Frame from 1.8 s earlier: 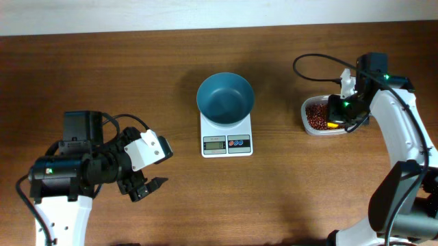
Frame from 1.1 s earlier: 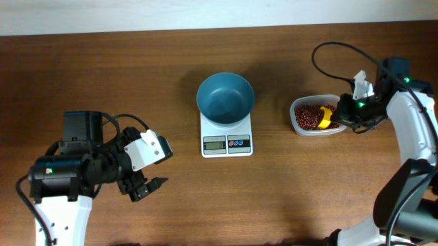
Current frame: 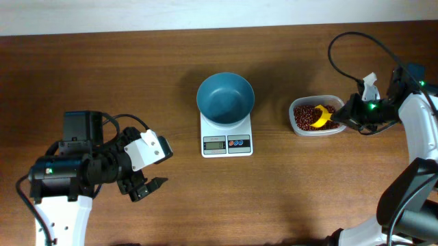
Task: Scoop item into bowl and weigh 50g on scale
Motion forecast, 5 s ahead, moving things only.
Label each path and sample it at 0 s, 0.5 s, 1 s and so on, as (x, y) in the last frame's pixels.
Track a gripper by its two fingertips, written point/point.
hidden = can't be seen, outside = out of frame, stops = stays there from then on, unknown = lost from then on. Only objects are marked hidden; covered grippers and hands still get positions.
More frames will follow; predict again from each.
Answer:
yellow measuring scoop: (326, 117) (322, 116) (324, 114) (323, 114) (321, 116) (318, 107) (299, 99) (263, 86) (244, 87) (241, 91) (239, 94)
robot's right gripper: (333, 117)/(333, 117) (330, 117)/(330, 117) (331, 117)/(331, 117) (336, 118)/(336, 118) (337, 121)/(338, 121) (336, 113)/(337, 113) (316, 107)/(316, 107) (280, 88)/(280, 88) (261, 93)/(261, 93) (253, 96)/(253, 96) (247, 97)/(247, 97)

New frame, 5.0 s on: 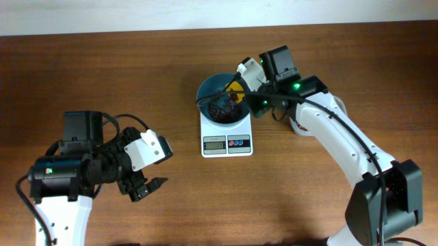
yellow measuring scoop: (239, 94) (234, 90) (246, 68) hidden (318, 117) (311, 114) (311, 111) hidden hidden hidden (309, 118)
clear plastic container of red beans: (318, 115) (318, 115) (318, 115) (318, 115) (318, 115) (310, 115) (305, 114) stops
robot's right gripper: (247, 97)/(247, 97) (242, 97)/(242, 96) (261, 76)/(261, 75) (317, 105)/(318, 105) (322, 112)/(322, 112) (306, 113)/(306, 113) (321, 114)/(321, 114) (320, 103)/(320, 103) (318, 105)/(319, 105) (320, 106)/(320, 106) (308, 117)/(308, 117)

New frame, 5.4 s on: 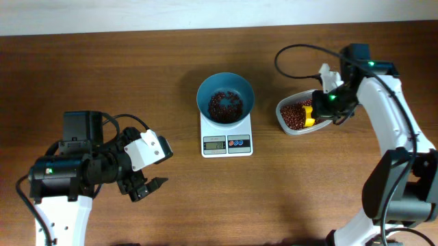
yellow measuring scoop: (311, 114) (305, 115) (304, 111) (305, 111) (307, 107) (311, 104) (302, 98) (272, 95) (244, 92) (238, 90) (237, 89)
robot's right gripper: (313, 115)/(314, 115) (313, 114)/(313, 115) (315, 111)/(315, 111) (320, 113)/(320, 114) (326, 111)/(326, 111) (331, 110)/(331, 110) (324, 106)/(324, 106) (291, 96)/(291, 96) (261, 94)/(261, 94) (259, 87)/(259, 87) (252, 89)/(252, 89)

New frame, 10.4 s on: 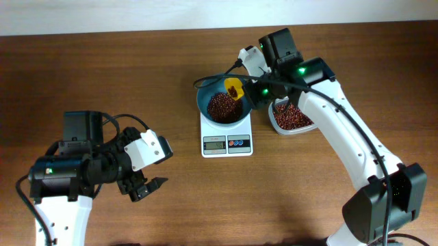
yellow measuring scoop: (237, 89) (238, 89) (239, 89) (237, 89) (237, 89) (239, 86) (244, 80) (260, 69) (279, 84) (296, 95) (308, 99)
robot's right gripper: (246, 92)/(247, 92) (248, 92)/(248, 92) (248, 92)/(248, 92) (246, 92)/(246, 92) (246, 92)/(246, 92) (244, 92)/(244, 92) (258, 82)/(258, 82) (284, 68)/(284, 68) (300, 88)/(300, 88) (317, 100)/(317, 100) (327, 101)/(327, 101)

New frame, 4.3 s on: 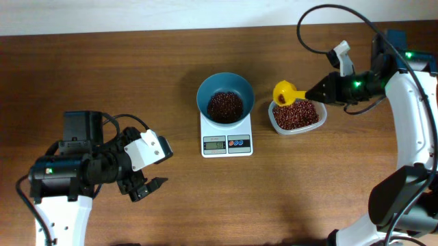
yellow measuring scoop: (291, 94) (303, 98) (315, 102) (322, 106) (327, 109) (320, 111) (322, 112) hidden (388, 117) (380, 136) (373, 151)
clear plastic container of red beans: (297, 113) (297, 113) (298, 113) (304, 115) (308, 117) stops
robot's right gripper: (308, 96)/(308, 96) (328, 103)/(329, 103) (322, 103)/(322, 103) (333, 112)/(333, 112) (332, 108)/(333, 108) (318, 106)/(318, 106) (320, 104)/(321, 104) (358, 87)/(358, 87) (387, 134)/(387, 134) (366, 159)/(366, 159) (370, 154)/(370, 154)

